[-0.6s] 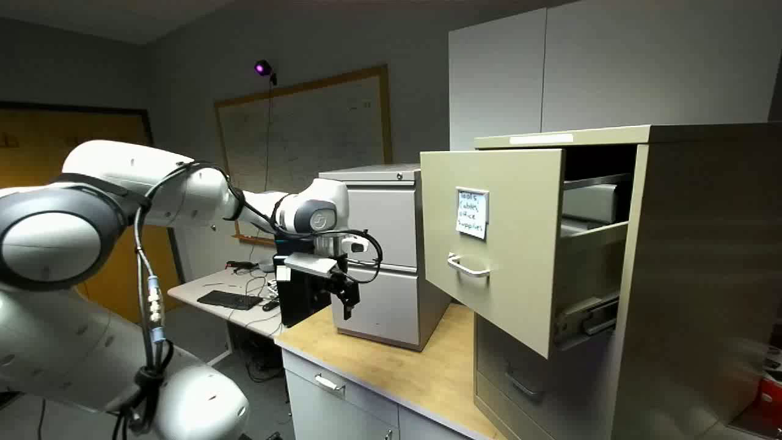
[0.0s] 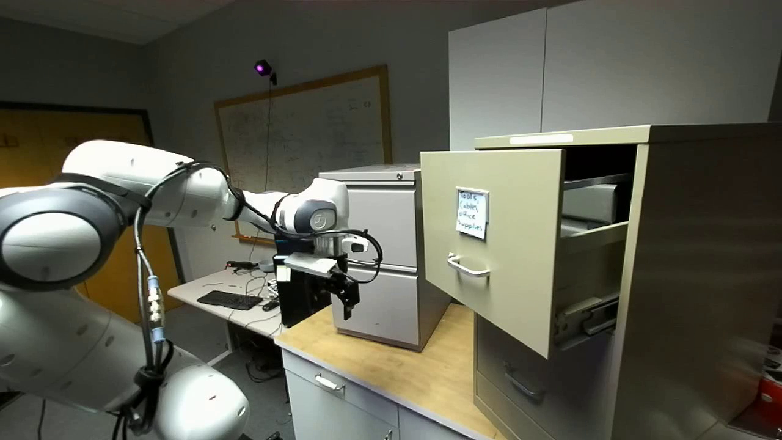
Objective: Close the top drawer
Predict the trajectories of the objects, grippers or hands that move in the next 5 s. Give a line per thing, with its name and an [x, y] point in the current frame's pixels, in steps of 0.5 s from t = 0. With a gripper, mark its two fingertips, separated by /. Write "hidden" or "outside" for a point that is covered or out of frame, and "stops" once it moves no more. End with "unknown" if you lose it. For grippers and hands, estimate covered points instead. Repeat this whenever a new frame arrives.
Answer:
gripper: [347, 317]/[323, 309] [347, 317]/[323, 309] [349, 316]/[324, 307] [361, 299]/[339, 291] [371, 276]/[363, 274] [384, 268]/[384, 268] [388, 259]/[388, 259] [399, 230]/[399, 229] [418, 211]/[417, 211] [425, 201]/[425, 201] [431, 198]/[431, 198]

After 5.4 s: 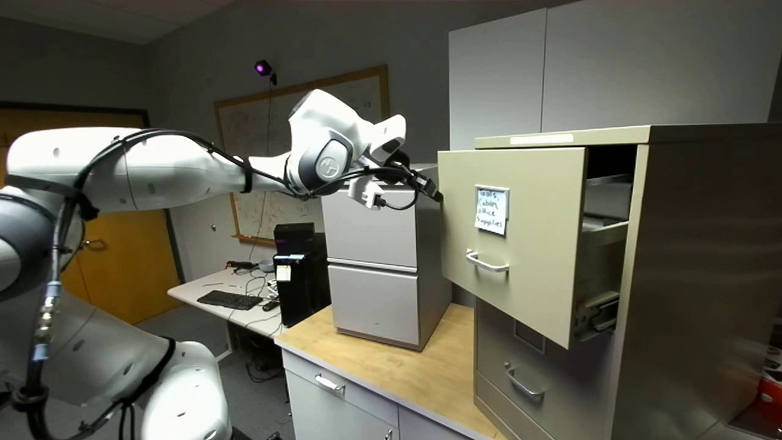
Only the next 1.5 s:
beige file drawer with paper label: [540, 235] [548, 233] [552, 232] [562, 230]
gripper: [440, 197]/[440, 197] [449, 196]/[449, 196] [453, 195]/[453, 195] [464, 194]/[463, 193]

